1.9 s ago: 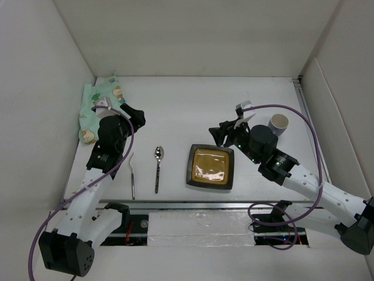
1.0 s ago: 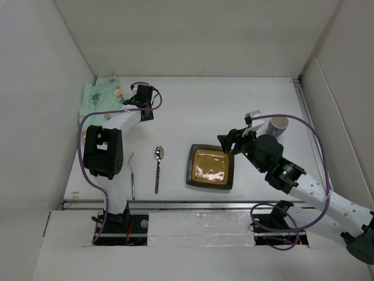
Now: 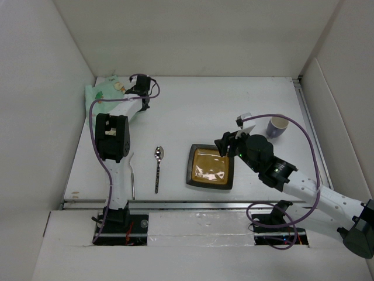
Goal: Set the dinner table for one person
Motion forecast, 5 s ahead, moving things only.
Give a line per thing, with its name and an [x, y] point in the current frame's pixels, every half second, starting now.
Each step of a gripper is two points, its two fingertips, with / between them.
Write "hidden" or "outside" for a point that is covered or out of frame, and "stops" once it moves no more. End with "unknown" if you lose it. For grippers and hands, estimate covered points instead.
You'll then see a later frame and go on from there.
green cartoon placemat: [109, 104] [174, 108] [175, 108] [175, 108] [175, 108] [175, 108] [173, 108] [165, 107] [161, 112] [170, 97] [179, 88]
robot's left gripper: [138, 110]/[140, 110] [185, 95]/[200, 98] [158, 112]/[163, 110] [145, 133]/[152, 128] [146, 127]/[149, 125] [147, 125]/[151, 123] [147, 114]/[149, 113] [128, 101]/[130, 100] [126, 104]/[128, 103] [131, 92]/[133, 91] [125, 53]/[127, 52]
robot's right gripper: [215, 140]/[225, 136] [219, 134]/[225, 133] [221, 135]/[221, 135] [220, 138]/[220, 138] [221, 136]/[221, 136] [221, 136]/[221, 136] [219, 135]/[224, 134] [203, 131]/[214, 130] [194, 127]/[205, 127] [196, 125]/[196, 125] [228, 59]/[228, 59]

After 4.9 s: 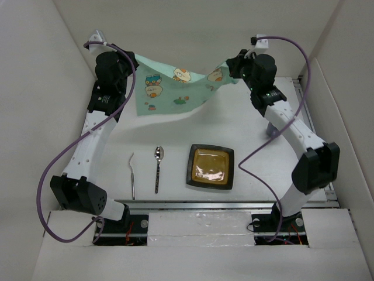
green cartoon placemat: [178, 85] [182, 107] [181, 119] [178, 122] [178, 122] [185, 112] [189, 113] stops
robot's left gripper: [130, 53]/[131, 52] [132, 101]/[134, 100] [127, 103]/[129, 102] [127, 108]/[129, 107] [129, 108]/[130, 107] [132, 107]/[133, 106] [121, 118]/[135, 108] [139, 114]/[146, 109] [152, 105]/[154, 104] [147, 124]/[154, 124] [145, 126]/[154, 126]
robot's right gripper: [227, 61]/[227, 61] [219, 142]/[228, 141] [233, 140]/[243, 141] [218, 127]/[227, 128] [217, 123]/[222, 124] [231, 112]/[231, 112] [241, 113]/[241, 113] [244, 112]/[250, 115] [229, 139]/[230, 139] [230, 166]/[240, 168] [222, 170]/[227, 171]

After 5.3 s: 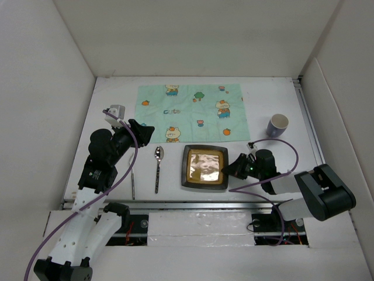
green cartoon placemat: [191, 114] [191, 114] [191, 114] [191, 114] [191, 114] [191, 114] [191, 114] [191, 114] [196, 115] stops
square brown plate: [205, 167] [205, 156] [190, 115] [182, 104] [185, 107] [187, 111] [187, 113] [185, 114] [191, 114] [194, 114] [194, 114]
robot's right gripper: [223, 171]/[223, 171] [220, 148]/[220, 148] [205, 108]/[205, 108] [199, 101]/[199, 101] [201, 105]/[201, 105] [204, 109]/[204, 109] [204, 112]/[204, 112] [201, 112]/[202, 116] [207, 104]/[212, 110] [209, 110]/[213, 114] [213, 114]/[218, 119]

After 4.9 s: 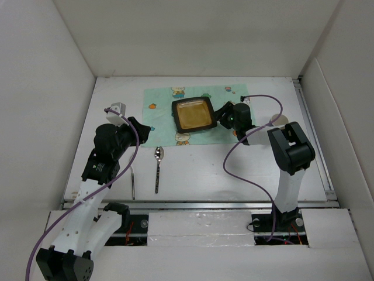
purple mug: [278, 126] [278, 126] [278, 126] [278, 126] [278, 126] [278, 126] [278, 126] [278, 126] [278, 126] [277, 126] [261, 103]
robot's right gripper: [212, 113]/[218, 118] [209, 120]/[213, 123] [210, 121]/[210, 121] [210, 123]/[210, 123] [211, 123]/[211, 123] [210, 120]/[212, 124] [213, 106]/[220, 112] [217, 120]/[217, 120] [277, 106]/[284, 113] [284, 122]/[290, 128] [280, 107]/[280, 107]

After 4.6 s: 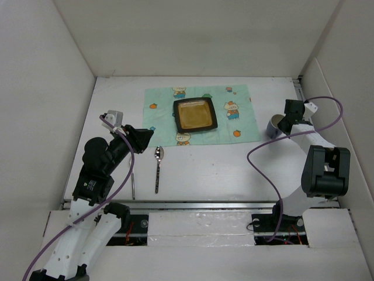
purple mug: [276, 126] [256, 94] [243, 85] [241, 88] stops
metal spoon: [158, 168] [158, 168] [158, 168] [158, 168] [158, 168] [158, 168] [158, 168] [166, 170] [189, 165] [227, 115] [229, 111]
robot's left gripper: [148, 129]/[153, 130] [149, 129]/[154, 130] [148, 129]/[154, 130] [147, 129]/[153, 129] [146, 128]/[153, 129] [141, 127]/[143, 127] [135, 126]/[142, 126] [136, 126]/[143, 126] stops
robot's right gripper: [285, 127]/[287, 128] [273, 89]/[274, 89] [249, 87]/[250, 87] [249, 86]/[250, 87] [253, 73]/[261, 76] [197, 119]/[197, 119] [155, 170]/[164, 165] [158, 167]/[161, 166] [186, 167]/[186, 167] [227, 113]/[228, 113] [231, 110]/[231, 110]

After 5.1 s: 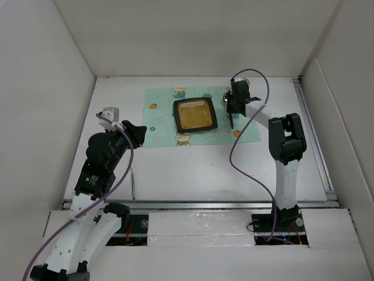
metal fork: [132, 176] [132, 176] [132, 176] [139, 174] [146, 172] [160, 159] [174, 155] [179, 165] [179, 169] stops
robot's left gripper: [138, 126]/[145, 126] [140, 132]/[148, 130] [139, 143]/[149, 143] [125, 153]/[136, 151] [132, 156]/[138, 155] [143, 152]/[145, 152] [169, 124]/[170, 125] [161, 138]/[172, 140] [197, 159]/[201, 160] [178, 179]/[191, 174] [176, 177]/[186, 173]
robot's right gripper: [230, 110]/[230, 110] [226, 113]/[234, 113] [221, 115]/[230, 114] [231, 113]/[239, 112] [230, 113]/[238, 112] [230, 113]/[238, 112] [230, 113]/[238, 113] [231, 113]/[238, 113] [234, 113]/[235, 113] [247, 108]/[252, 108] [244, 110]/[250, 110]

